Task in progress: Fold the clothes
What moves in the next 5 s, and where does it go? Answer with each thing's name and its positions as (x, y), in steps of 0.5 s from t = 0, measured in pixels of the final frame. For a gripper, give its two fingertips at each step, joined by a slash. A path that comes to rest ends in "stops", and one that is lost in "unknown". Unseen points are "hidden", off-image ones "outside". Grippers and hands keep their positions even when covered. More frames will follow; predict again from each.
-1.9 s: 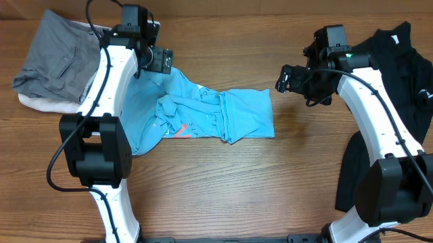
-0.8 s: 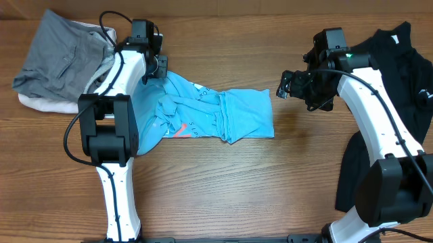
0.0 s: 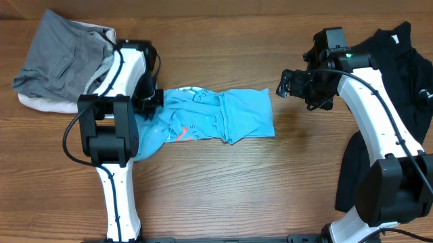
light blue printed T-shirt: (193, 119) (193, 120) (194, 120) (194, 120) (194, 120) (197, 121) (195, 124) (186, 121) (179, 115) (178, 113) (196, 114)
robot's left gripper: (151, 122)/(152, 122) (132, 102)/(158, 100) (121, 122)/(147, 113) (111, 131)/(134, 127) (127, 118)/(141, 117) (146, 128)/(146, 128) (131, 123)/(131, 123) (110, 102)/(110, 102) (110, 87)/(110, 87) (146, 78)/(146, 78) (214, 74)/(214, 74)
robot's right gripper: (277, 93)/(307, 102) (277, 92)/(307, 100) (277, 93)/(307, 99) (277, 95)/(307, 101) (277, 95)/(307, 101) (276, 97)/(306, 103) (281, 96)/(282, 96) (271, 98)/(271, 98) (246, 101)/(246, 101) (237, 120)/(237, 120) (241, 117)/(241, 117)

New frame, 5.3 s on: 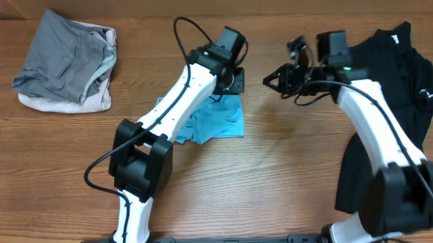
light blue printed T-shirt: (200, 115) (200, 115) (199, 115) (199, 115) (206, 117) (212, 119) (219, 122) (221, 124) (224, 126) stops
robot's left gripper: (228, 86)/(235, 86) (145, 59)/(182, 49) (75, 76)/(110, 58) (73, 76)/(109, 60) (79, 84)/(114, 68) stops
robot's right gripper: (264, 82)/(264, 82) (264, 82)/(268, 83) (197, 112)/(211, 107) (166, 116)/(180, 107) (169, 120)/(174, 117) (190, 107)/(190, 107) (253, 134)/(254, 134) (235, 103)/(257, 99) (217, 118)/(232, 108) (217, 107)/(223, 102) (228, 108)/(228, 108)

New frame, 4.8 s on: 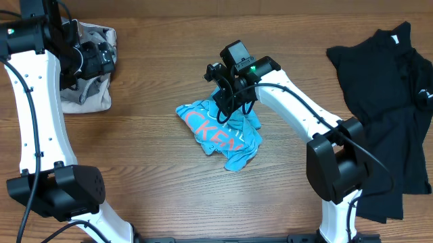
light blue printed T-shirt: (224, 126) (227, 123) (231, 124) (231, 124) (231, 124) (227, 120) (216, 111) (202, 97) (201, 97) (200, 97) (197, 94)
robot's left gripper: (80, 81)/(115, 67) (80, 81)/(115, 67) (84, 79)/(119, 66) (138, 78)/(173, 80) (192, 101)/(218, 118) (201, 129)/(224, 147) (174, 109)/(198, 126) (160, 92)/(187, 108) (197, 107)/(226, 118) (196, 122)/(223, 132) (191, 119)/(218, 129)
robot's right gripper: (220, 107)/(220, 107) (269, 92)/(269, 92) (277, 98)/(299, 101) (273, 98)/(300, 104) (291, 93)/(318, 104) stops

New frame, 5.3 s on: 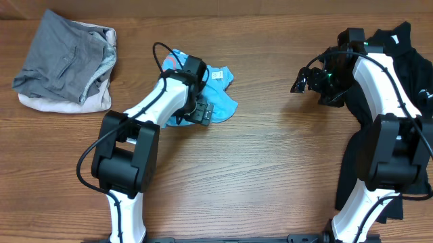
light blue printed T-shirt: (194, 91) (189, 92) (189, 92) (189, 92) (183, 89) (178, 83) (140, 58) (50, 39) (5, 29) (40, 46) (58, 54)
robot's left gripper: (175, 115)/(203, 122) (162, 112)/(192, 119) (205, 83)/(234, 90) (206, 90)/(228, 93) (207, 91)/(208, 92) (192, 81)/(193, 82) (156, 23)/(157, 23) outside outside (57, 24)/(59, 24) (103, 47)/(134, 54)
robot's right gripper: (292, 91)/(318, 102) (292, 88)/(319, 98) (312, 83)/(337, 96) (314, 83)/(339, 96) (314, 83)/(339, 96) (314, 83)/(339, 96) (313, 84)/(338, 98) (311, 92)/(337, 106) (310, 97)/(336, 112) (309, 97)/(335, 111) (310, 94)/(335, 108)

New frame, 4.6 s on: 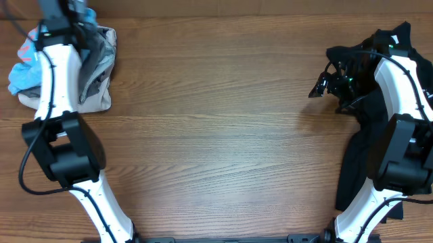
robot's left gripper: (78, 33)/(80, 33) (106, 50)/(137, 57) (114, 35)/(148, 38) (124, 52)/(156, 50) (124, 52)/(156, 50) (125, 52)/(157, 50) (125, 52)/(157, 50) (125, 52)/(157, 50) (125, 52)/(157, 50) (125, 52)/(157, 50) (120, 53)/(153, 50)
robot's right gripper: (309, 96)/(335, 111) (310, 93)/(335, 107) (313, 83)/(340, 96) (324, 81)/(361, 88) (325, 80)/(361, 91) (305, 102)/(345, 91) (294, 140)/(329, 127) (295, 138)/(331, 126) (295, 143)/(329, 134) stops

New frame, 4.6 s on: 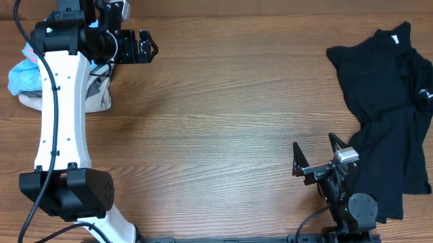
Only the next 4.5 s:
robot's left gripper: (125, 52)/(157, 50) (113, 46)/(149, 45) (118, 113)/(156, 121) (129, 138)/(164, 147) stops

